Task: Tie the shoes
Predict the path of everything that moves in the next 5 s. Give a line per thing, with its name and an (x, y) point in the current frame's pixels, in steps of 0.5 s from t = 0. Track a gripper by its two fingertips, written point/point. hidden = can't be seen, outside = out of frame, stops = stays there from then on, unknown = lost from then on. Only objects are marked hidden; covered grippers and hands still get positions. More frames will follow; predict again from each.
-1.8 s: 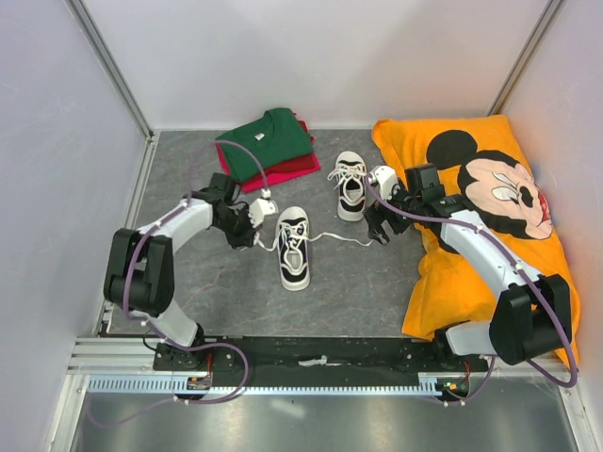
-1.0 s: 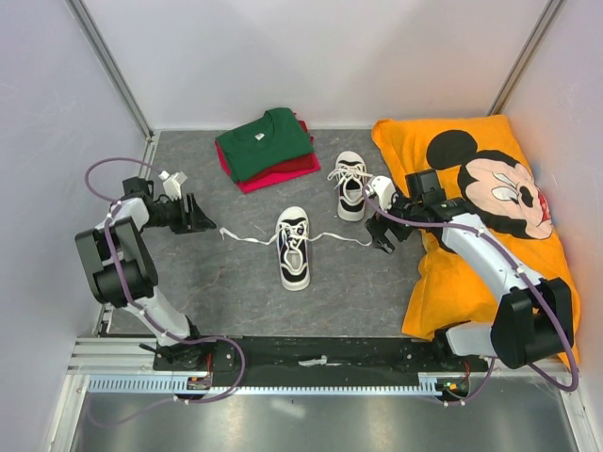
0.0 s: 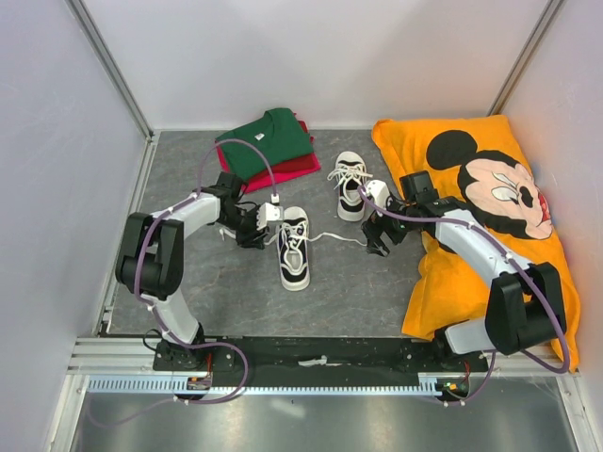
white shoelace: (295, 237) (295, 237) (304, 239) (305, 239) (303, 237) (289, 224) (289, 232) (289, 236) (285, 236) stops
robot's left gripper: (264, 239)/(265, 247) (271, 245)/(271, 245) (280, 233)/(280, 233) (283, 244)/(283, 244) (283, 246)/(283, 246) (284, 247)/(284, 247) (284, 246)/(284, 246) (288, 236)/(288, 236) (290, 232)/(290, 232) (269, 219)/(270, 229) (252, 231)/(252, 241)
robot's right gripper: (367, 249)/(382, 228) (368, 250)/(382, 229) (367, 248)/(375, 236) (363, 245)/(372, 229) (364, 235)/(364, 235) (279, 175)/(279, 175) (281, 204)/(289, 191) (290, 226)/(294, 216) (287, 229)/(289, 223) (290, 230)/(290, 230) (290, 229)/(290, 229)

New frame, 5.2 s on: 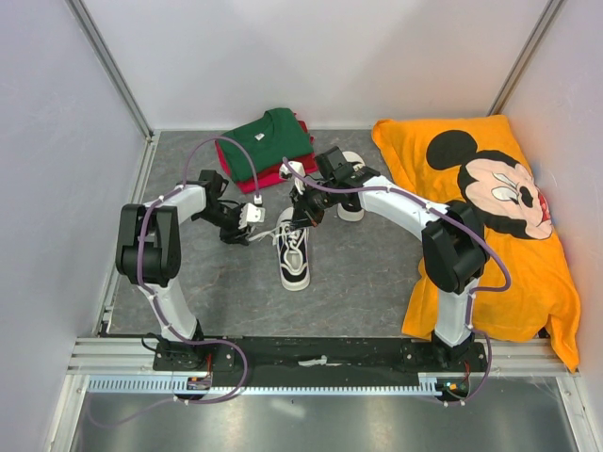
white shoelace: (284, 234) (284, 234) (288, 237) (295, 241) stops
robot's left gripper: (250, 234)/(249, 243) (247, 237)/(247, 237) (270, 249)/(270, 249) (328, 260)/(328, 261) (270, 216)/(277, 236) (237, 229)/(249, 242) (246, 232)/(257, 243) (255, 228)/(262, 239) (275, 210)/(279, 221) (274, 229)/(275, 230) (275, 215)/(277, 223)
robot's right gripper: (290, 228)/(290, 228) (292, 226)/(292, 226) (289, 221)/(289, 221) (287, 224)/(287, 224) (280, 228)/(280, 228) (266, 240)/(266, 240) (264, 247)/(271, 230) (312, 240)/(318, 229) (309, 248)/(315, 238) (307, 247)/(312, 238) (309, 246)/(312, 242)

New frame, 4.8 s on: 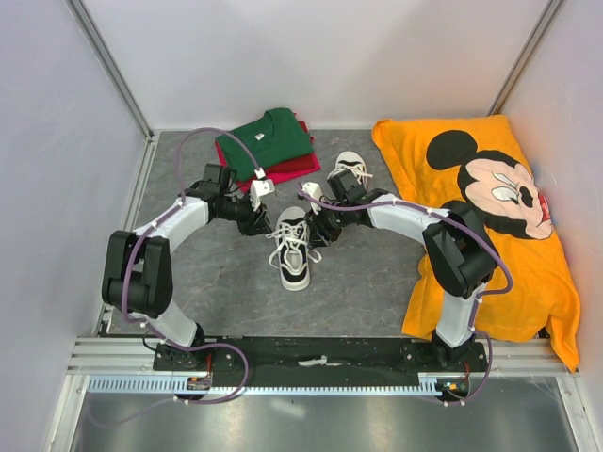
robot's left gripper: (270, 224)/(273, 231) (284, 219)/(286, 227) (271, 237)/(271, 237) (270, 239)/(270, 242) (268, 223)/(276, 244) (287, 231)/(295, 250) (293, 234)/(297, 241) (295, 236)/(295, 236) (295, 246)/(295, 246) stops
robot's right gripper: (309, 247)/(312, 241) (310, 245)/(311, 243) (310, 244)/(310, 244) (306, 237)/(306, 237) (300, 241)/(300, 241) (295, 239)/(295, 239) (293, 237)/(293, 237) (295, 234)/(295, 234) (302, 244)/(306, 235) (298, 241)/(300, 230) (296, 243)/(296, 236)

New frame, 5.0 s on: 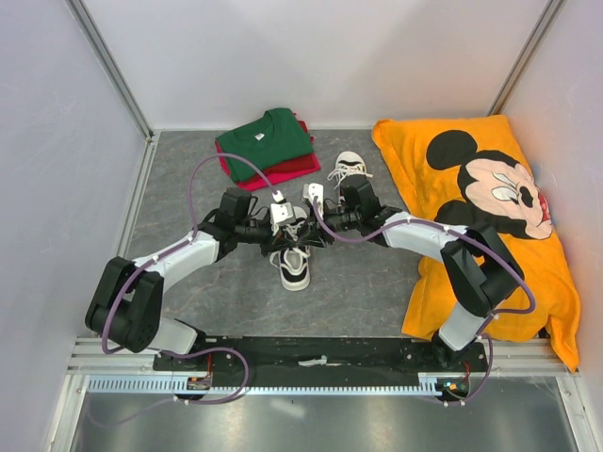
robot's left gripper: (297, 244)/(297, 244) (296, 244)/(296, 244) (285, 233)/(289, 242) (283, 227)/(290, 239) (288, 235)/(288, 235) (287, 231)/(290, 238) (287, 235)/(287, 235) (285, 238)/(285, 238) stops
robot's right gripper: (296, 243)/(297, 236) (293, 239)/(293, 239) (291, 234)/(291, 234) (290, 232)/(290, 232) (291, 229)/(291, 229) (291, 230)/(291, 230) (293, 231)/(293, 231) (296, 221)/(297, 218) (295, 233)/(297, 230) (294, 236)/(295, 235) (295, 230)/(295, 230)

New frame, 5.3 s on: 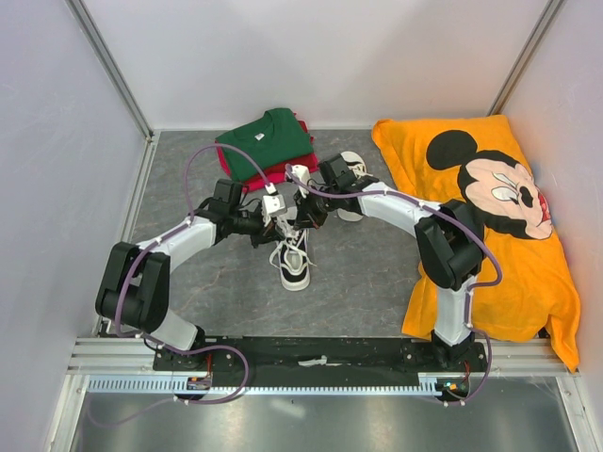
robot's left gripper: (285, 237)/(285, 237) (286, 233)/(286, 233) (285, 239)/(285, 239) (286, 241)/(286, 241) (290, 240)/(290, 240) (293, 237)/(293, 237) (294, 236)/(294, 236) stops
robot's right gripper: (295, 228)/(295, 228) (295, 227)/(295, 227) (296, 228)/(296, 228) (295, 227)/(295, 227) (295, 228)/(295, 228) (296, 230)/(296, 230) (295, 231)/(295, 231) (295, 235)/(296, 234) (305, 224)/(309, 219) (303, 227)/(306, 223) (299, 227)/(299, 227)

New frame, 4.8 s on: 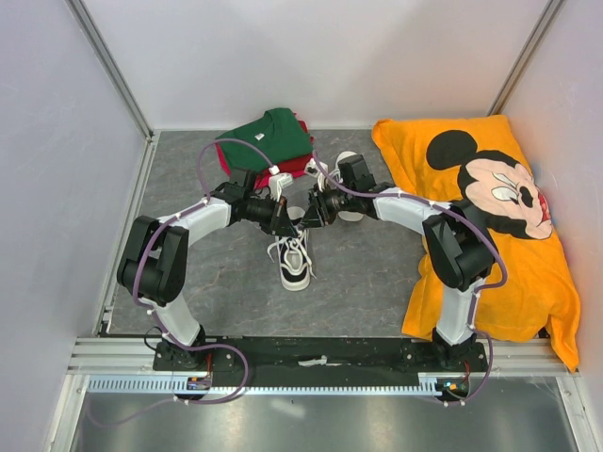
robot's left gripper: (298, 235)/(298, 235) (298, 235)/(298, 235) (298, 235)/(298, 235) (298, 235)/(298, 235) (289, 232)/(292, 235) (273, 210)/(275, 228) (292, 203)/(288, 222) (288, 219)/(288, 219) (269, 222)/(269, 222) (259, 233)/(259, 233) (251, 236)/(251, 236)
robot's right gripper: (299, 227)/(301, 225) (298, 227)/(299, 226) (298, 223)/(300, 222) (299, 224)/(299, 224) (300, 224)/(300, 224) (300, 225)/(300, 225) (294, 227)/(294, 227) (296, 228)/(296, 228) (303, 224)/(303, 224) (312, 226)/(312, 226) (321, 229)/(321, 229)

